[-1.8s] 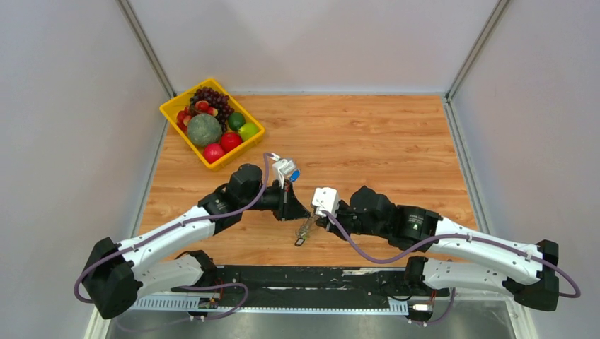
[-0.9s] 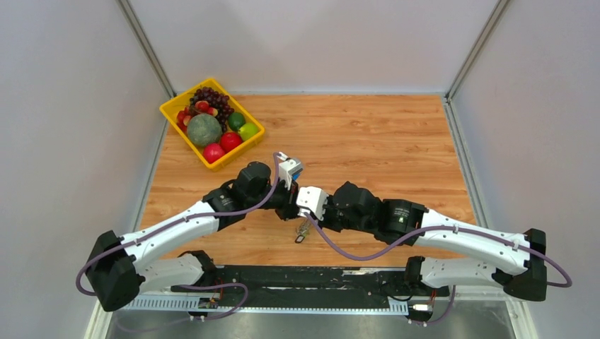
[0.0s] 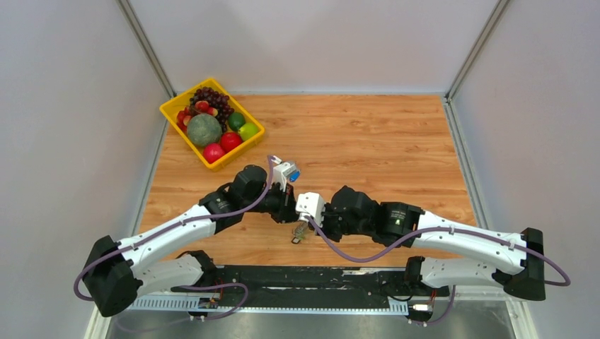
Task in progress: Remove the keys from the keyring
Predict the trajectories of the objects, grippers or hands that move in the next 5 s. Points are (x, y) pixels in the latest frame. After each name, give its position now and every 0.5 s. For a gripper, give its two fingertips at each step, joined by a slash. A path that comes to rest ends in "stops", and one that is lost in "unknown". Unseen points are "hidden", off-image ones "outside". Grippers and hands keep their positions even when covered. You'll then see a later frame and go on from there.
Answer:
metal keyring with tagged keys: (301, 228) (297, 231) (295, 231) (295, 230) (299, 222) (303, 215) (307, 219) (302, 229) (300, 234) (299, 232) (300, 228)
robot's left gripper: (306, 216)/(306, 216) (301, 216)/(301, 216) (298, 216)/(298, 216) (300, 216)/(300, 216) (299, 201)/(299, 201) (303, 199)/(303, 199) (306, 208)/(306, 208) stops
robot's right gripper: (310, 228)/(310, 228) (307, 231)/(307, 231) (303, 232)/(303, 232) (300, 234)/(300, 234) (303, 249)/(304, 242) (318, 230)/(322, 220) (319, 206)/(326, 197) (307, 209)/(316, 197) (297, 215)/(303, 207) (300, 216)/(304, 211) (304, 211)/(304, 211)

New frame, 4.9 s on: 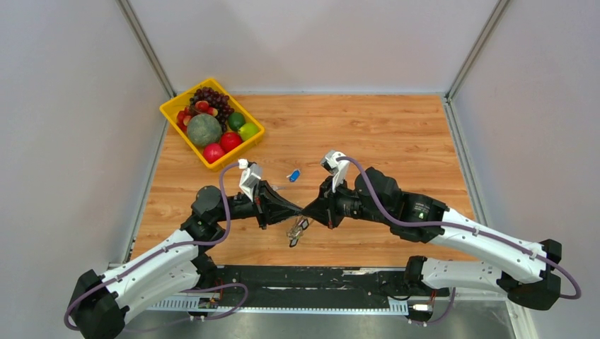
metal keyring with tagged keys: (298, 229) (311, 221) (311, 214) (305, 207) (305, 204) (308, 205) (300, 211) (295, 217) (293, 222) (290, 225) (292, 216)
robot's left gripper: (303, 210)/(303, 210) (298, 198)/(300, 213) (287, 192)/(295, 206) (287, 197)/(297, 213) (295, 198)/(303, 213) (300, 194)/(308, 208) (303, 203)/(303, 203) (299, 206)/(299, 206) (302, 209)/(302, 209) (300, 216)/(300, 216) (299, 210)/(299, 210)
robot's right gripper: (303, 211)/(303, 211) (312, 204)/(312, 204) (308, 198)/(308, 198) (305, 190)/(305, 190) (305, 189)/(305, 189) (304, 192)/(304, 192) (304, 194)/(304, 194) (307, 197)/(307, 197) (309, 201)/(309, 201) (305, 214)/(305, 214) (304, 218)/(309, 219)

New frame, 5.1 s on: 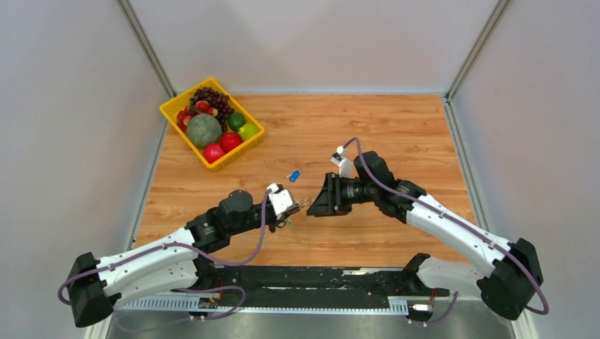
metal keyring with tagged keys: (293, 212) (293, 209) (294, 209) (294, 209) (294, 210) (292, 210) (289, 215) (289, 227) (290, 227) (291, 221) (294, 219)
robot's left gripper: (298, 208)/(298, 208) (296, 201)/(296, 201) (297, 199)/(297, 199) (298, 198)/(298, 198) (298, 198)/(298, 198) (297, 199)/(297, 199) (296, 208)/(296, 208) (301, 222)/(301, 222) (300, 219)/(300, 219) stops
robot's right gripper: (307, 212)/(313, 213) (316, 204)/(320, 203) (302, 200)/(306, 200) (299, 194)/(302, 194) (300, 193)/(300, 193) (300, 198)/(300, 198) (298, 209)/(298, 209) (300, 224)/(300, 224) (300, 230)/(301, 229) (310, 212)/(314, 210) (301, 205)/(307, 203)

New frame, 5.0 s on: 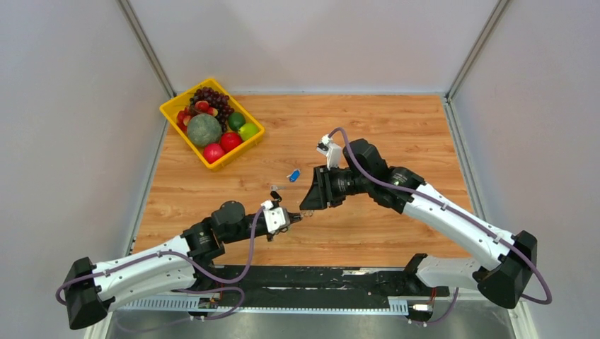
metal keyring with tagged keys: (294, 219) (292, 222) (294, 219) (295, 214) (296, 212) (298, 212) (298, 211) (298, 210) (301, 211) (304, 210) (309, 201)
robot's left gripper: (300, 217)/(300, 217) (300, 218)/(300, 218) (299, 216)/(299, 216) (297, 212)/(297, 212) (298, 212)/(298, 212) (299, 212)/(299, 212) (301, 212)/(301, 212) (300, 212)/(300, 212) (301, 210)/(302, 213) (302, 206)/(307, 215) (290, 197)/(302, 208)
robot's right gripper: (301, 206)/(307, 204) (299, 214)/(304, 212) (301, 212)/(305, 211) (303, 211)/(309, 209) (304, 210)/(309, 210) (304, 206)/(308, 205) (302, 207)/(305, 207) (303, 208)/(303, 208) (304, 204)/(304, 204) (307, 200)/(307, 200) (310, 191)/(310, 191)

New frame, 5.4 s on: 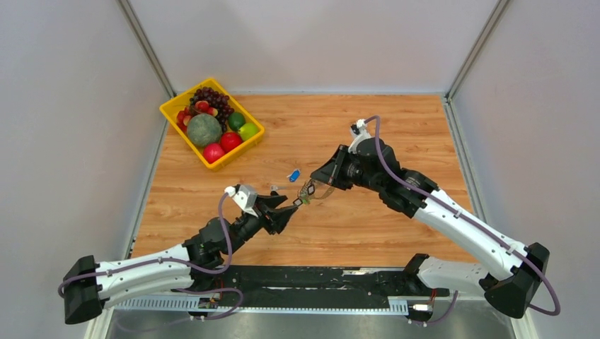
metal keyring with tagged keys: (313, 192) (310, 199) (314, 199) (313, 198) (311, 198) (308, 200) (302, 204) (294, 209) stops
robot's left gripper: (286, 196)/(297, 204) (291, 192)/(300, 200) (305, 193)/(312, 200) (301, 192)/(309, 199) (298, 192)/(308, 200) (301, 198)/(301, 198) (294, 201)/(294, 201) stops
robot's right gripper: (312, 175)/(312, 175) (309, 183)/(309, 183) (309, 183)/(309, 183) (306, 184)/(306, 184) (306, 185)/(306, 185) (308, 184)/(308, 184) (304, 199)/(304, 199) (306, 205)/(310, 206) (308, 204)/(313, 204) (301, 199)/(309, 200) (309, 210)/(323, 192)

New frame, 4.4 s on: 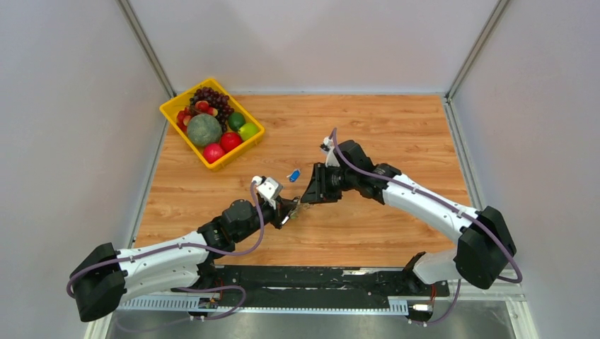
metal keyring with tagged keys: (294, 210) (295, 210) (295, 210) (294, 210) (294, 211) (297, 211) (299, 208) (297, 207) (301, 207) (303, 205) (304, 199)
robot's left gripper: (295, 202)/(295, 202) (295, 202)/(295, 202) (294, 201)/(294, 201) (294, 202)/(294, 202) (293, 203)/(293, 203) (290, 199)/(290, 199) (289, 199)/(289, 199) (289, 196)/(290, 197) (291, 196)/(295, 202) (294, 197)/(302, 208) (295, 196)/(304, 211)
robot's right gripper: (302, 200)/(309, 201) (307, 204)/(322, 190) (307, 218)/(316, 197) (302, 204)/(305, 196) (301, 205)/(304, 199) (302, 201)/(304, 195) (304, 196)/(306, 190) (305, 194)/(307, 188) (307, 193)/(310, 187) (308, 193)/(311, 187) (309, 187)/(312, 181)

